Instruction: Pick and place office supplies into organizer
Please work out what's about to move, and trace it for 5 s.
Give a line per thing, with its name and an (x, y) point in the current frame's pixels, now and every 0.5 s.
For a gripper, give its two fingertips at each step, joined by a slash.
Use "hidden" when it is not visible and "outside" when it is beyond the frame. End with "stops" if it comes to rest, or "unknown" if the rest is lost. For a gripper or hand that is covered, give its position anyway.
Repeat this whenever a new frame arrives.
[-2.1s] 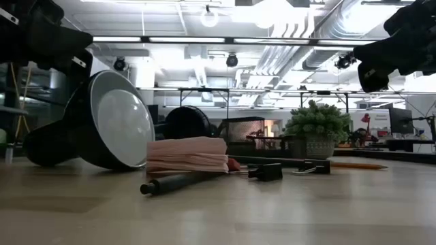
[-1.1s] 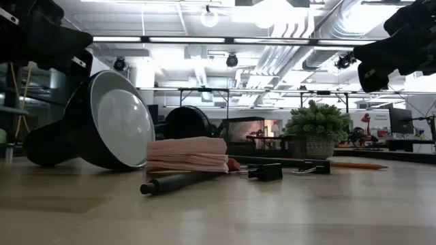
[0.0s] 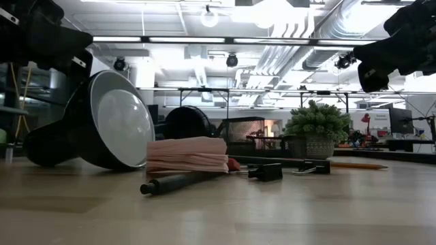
robot's left gripper: (89, 39)/(89, 39) (89, 39)/(89, 39) (94, 41)/(94, 41) (95, 37)/(95, 37) (97, 38)/(97, 38) (97, 38)/(97, 38) (104, 52)/(104, 52) (119, 27)/(119, 27) (125, 37)/(125, 37) (130, 41)/(129, 41) (129, 44)/(128, 44)
robot's right gripper: (353, 52)/(353, 52) (354, 52)/(353, 52) (352, 53)/(352, 53) (350, 51)/(350, 51) (350, 83)/(345, 88) (346, 55)/(344, 61) (351, 60)/(352, 64) (351, 90)/(353, 94) (374, 130)/(374, 133) (388, 149)/(388, 150) (386, 156)/(387, 156)

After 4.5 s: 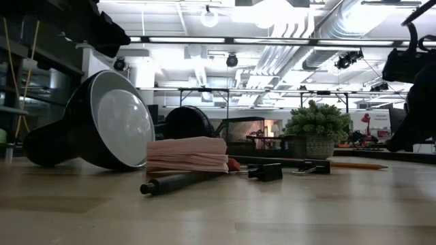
robot's right gripper: (388, 149)/(388, 150) (386, 156)/(387, 156) (383, 166)/(384, 167) (373, 166)/(375, 167) (362, 177)/(364, 176) (357, 171)/(357, 171) (345, 143)/(345, 143) (377, 139)/(377, 139) (421, 139)/(421, 139) (413, 148)/(413, 148) (409, 160)/(409, 160)

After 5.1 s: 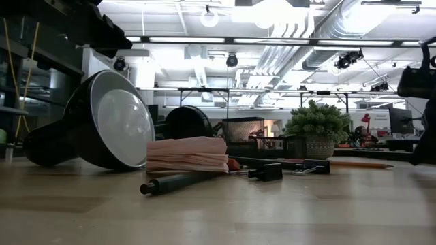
orange pencil: (344, 164) (344, 164) (344, 164) (344, 164) (343, 164) (342, 164) (324, 137) (296, 91) (268, 46) hidden hidden
robot's left gripper: (131, 46)/(131, 45) (133, 43)/(133, 43) (133, 43)/(132, 43) (132, 44)/(132, 43) (132, 44)/(132, 44) (132, 44)/(132, 43) (132, 43)/(132, 43) (132, 43)/(132, 43) (142, 17)/(142, 17) outside outside
robot's right gripper: (411, 163)/(411, 163) (412, 170)/(412, 170) (400, 167)/(401, 168) (391, 164)/(392, 164) (387, 171)/(389, 170) (385, 177)/(386, 177) (384, 168)/(384, 168) (358, 130)/(358, 130) (312, 59)/(312, 59) outside outside

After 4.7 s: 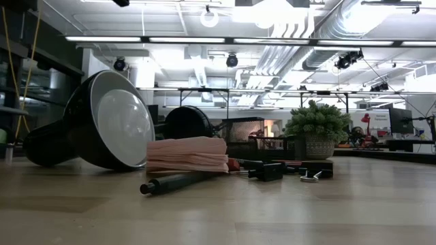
orange pencil: hidden hidden hidden hidden hidden hidden hidden (195, 5) (209, 34) (223, 65) (230, 84)
robot's left gripper: outside outside outside outside outside outside outside outside (205, 30)/(205, 30) (233, 63)/(233, 63) (236, 83)/(236, 83)
robot's right gripper: outside outside outside outside outside outside outside outside (249, 13)/(256, 12) (278, 52)/(284, 51) (277, 67)/(284, 66)

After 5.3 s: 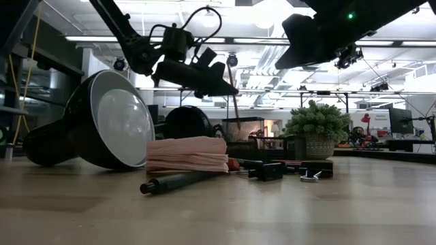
orange pencil: (234, 96) (227, 123) stops
black pen: (258, 165) (258, 165) (258, 165) (258, 165) (258, 165) (258, 165) (258, 165) (258, 165) (258, 165) (258, 165) (258, 156)
robot's left gripper: (236, 92)/(237, 92) (235, 96)/(237, 95) (237, 82)/(239, 82) (224, 49)/(226, 48) (200, 42)/(198, 39) (181, 68)/(178, 65) (165, 85)/(161, 84) (154, 104)/(149, 103) (165, 91)/(161, 90) (171, 83)/(168, 82) (171, 83)/(168, 82)
robot's right gripper: (277, 66)/(283, 66) (275, 65)/(281, 66) (274, 65)/(281, 65) (274, 66)/(280, 66) (271, 79)/(274, 81) (255, 95)/(258, 99) (217, 119)/(223, 119) (214, 133)/(220, 133) (217, 139)/(223, 139) (219, 162)/(225, 161) (222, 161)/(223, 161)

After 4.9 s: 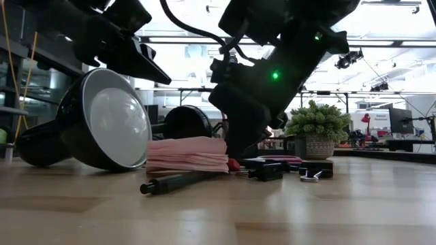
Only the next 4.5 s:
black pen: (259, 164) (252, 125) (261, 76) (255, 87) (249, 89) (245, 92) (242, 113) (243, 130) (245, 135) (245, 135)
robot's right gripper: (222, 161)/(223, 161) (224, 122)/(225, 121) (247, 74)/(248, 73) (240, 85)/(240, 85) (244, 75)/(245, 75) (237, 80)/(238, 80) (236, 90)/(237, 91) (235, 91)/(239, 93) (228, 63)/(232, 66) (233, 47)/(233, 53)

